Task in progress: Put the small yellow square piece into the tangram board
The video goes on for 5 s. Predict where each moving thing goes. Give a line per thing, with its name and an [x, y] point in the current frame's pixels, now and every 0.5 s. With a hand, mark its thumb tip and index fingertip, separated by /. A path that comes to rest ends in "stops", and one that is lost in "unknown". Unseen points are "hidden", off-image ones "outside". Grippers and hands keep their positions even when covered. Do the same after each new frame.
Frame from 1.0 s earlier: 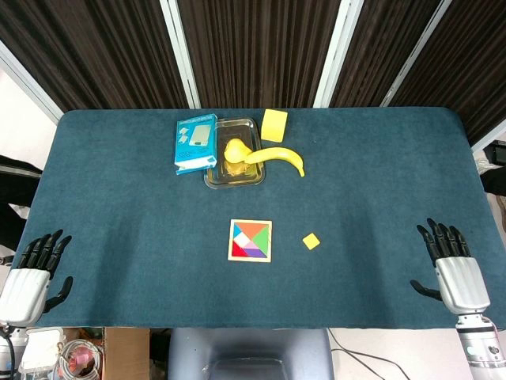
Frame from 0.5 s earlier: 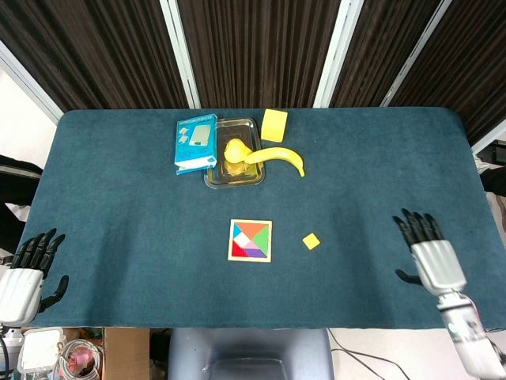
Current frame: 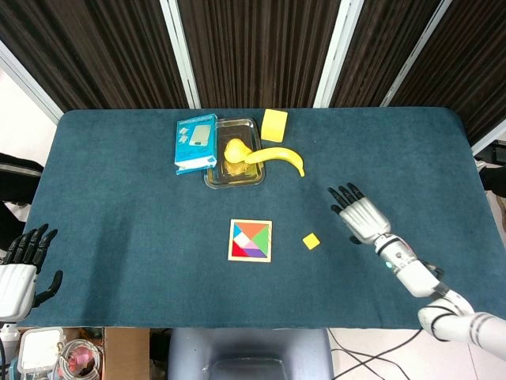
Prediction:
small yellow square piece: [311, 241] [311, 241] [311, 241] [311, 241] [310, 241] [297, 238] [267, 230] [243, 240] stops
right robot hand: [351, 238]/[331, 207] [328, 246]/[310, 222] [317, 245]/[300, 227] [314, 245]/[299, 230] [313, 245]/[299, 230] [300, 241]/[286, 226] [270, 233]/[257, 217] [247, 242]/[234, 226] [246, 242]/[233, 227] stops

